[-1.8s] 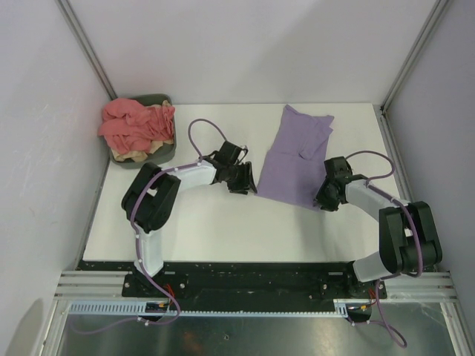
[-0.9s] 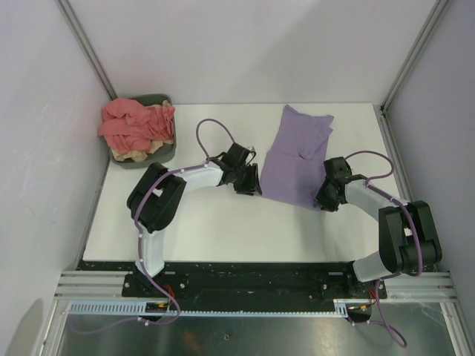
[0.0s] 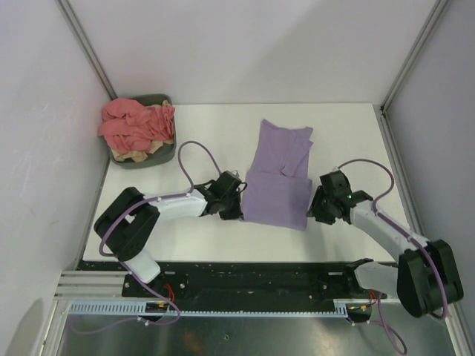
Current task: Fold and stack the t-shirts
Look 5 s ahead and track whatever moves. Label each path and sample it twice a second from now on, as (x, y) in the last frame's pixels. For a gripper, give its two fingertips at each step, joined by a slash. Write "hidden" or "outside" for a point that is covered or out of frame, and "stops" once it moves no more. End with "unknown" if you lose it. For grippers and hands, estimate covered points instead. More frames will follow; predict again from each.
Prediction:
purple t-shirt: (280, 177) (280, 178) (280, 179) (279, 183) (278, 189) (277, 191) (278, 174) (277, 157) stops
robot's left gripper: (242, 218)/(242, 218) (246, 222)/(246, 222) (246, 222)/(246, 222) (246, 222)/(246, 222) (246, 225)/(246, 225) (244, 235)/(244, 235) (253, 173)/(253, 173) (255, 134)/(255, 134) (244, 132)/(255, 126) (253, 142)/(253, 142) (260, 172)/(260, 172)
robot's right gripper: (308, 215)/(316, 219) (307, 231)/(315, 236) (307, 225)/(314, 230) (305, 227)/(312, 230) (309, 230)/(309, 230) (314, 239)/(314, 239) (313, 180)/(313, 180) (308, 144)/(308, 144) (304, 125)/(313, 131) (299, 132)/(300, 132) (298, 131)/(305, 135)

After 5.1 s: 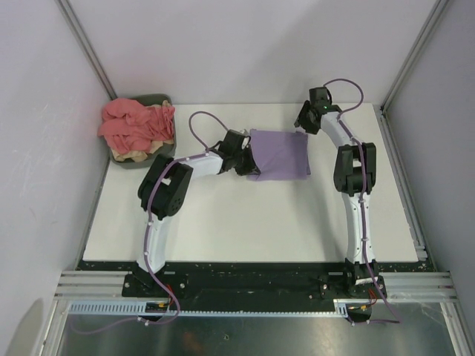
purple t-shirt: (279, 155) (279, 155) (279, 155) (278, 155) (280, 157) (313, 174) (335, 195) (341, 208) (348, 212) (356, 216) (360, 219)
robot's left gripper: (259, 172)/(259, 172) (257, 169)/(260, 168) (247, 172)/(251, 171) (241, 176)/(244, 174) (240, 177)/(244, 176) (242, 178)/(245, 177) (259, 189)/(262, 189) (290, 211)/(293, 211) (304, 204)/(307, 204) (325, 201)/(328, 201) (318, 201)/(321, 201)
robot's right gripper: (298, 127)/(307, 131) (306, 137)/(322, 145) (298, 158)/(314, 165) (299, 166)/(307, 170) (304, 170)/(304, 170) (341, 199)/(341, 199) (353, 224)/(353, 224) (344, 241)/(344, 241) (340, 234)/(346, 249) (343, 218)/(352, 232) (342, 213)/(343, 214)

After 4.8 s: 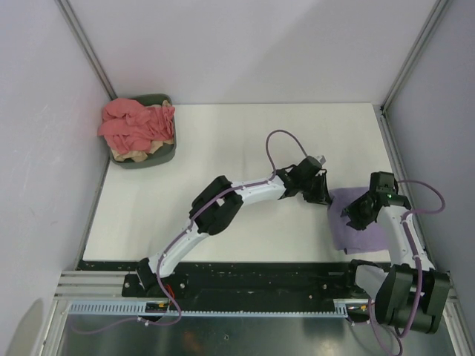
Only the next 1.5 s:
robot's left gripper: (327, 203)/(330, 203) (298, 194)/(302, 193) (274, 190)/(281, 189) (224, 189)/(245, 190)
robot's right gripper: (342, 216)/(347, 223) (336, 205)/(337, 205) (330, 202)/(332, 205) (279, 179)/(297, 186)

